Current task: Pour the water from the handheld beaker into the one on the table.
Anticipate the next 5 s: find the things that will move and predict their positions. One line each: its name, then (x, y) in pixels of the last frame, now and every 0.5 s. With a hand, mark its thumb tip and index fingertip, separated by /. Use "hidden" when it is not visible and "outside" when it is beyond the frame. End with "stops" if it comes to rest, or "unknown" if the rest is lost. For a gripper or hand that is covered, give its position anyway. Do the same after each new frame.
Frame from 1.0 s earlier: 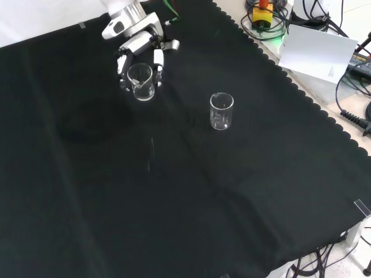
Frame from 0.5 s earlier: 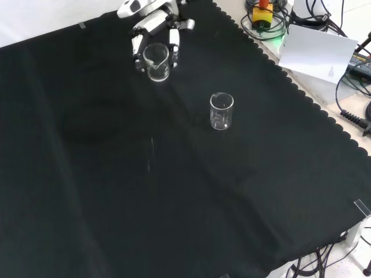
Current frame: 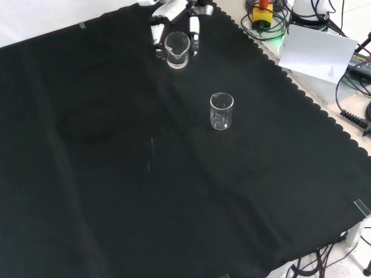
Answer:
clear glass beaker: (177, 50) (202, 55) (213, 64) (217, 73) (217, 74) (219, 76) (222, 79) stops
white five-fingered robot hand: (195, 53)/(162, 57) (220, 57)/(187, 63) (230, 65)/(199, 74) (233, 72)/(202, 81) (232, 73)/(202, 82) (234, 74)/(204, 85) (237, 75)/(206, 88) (238, 77)/(207, 90) stops

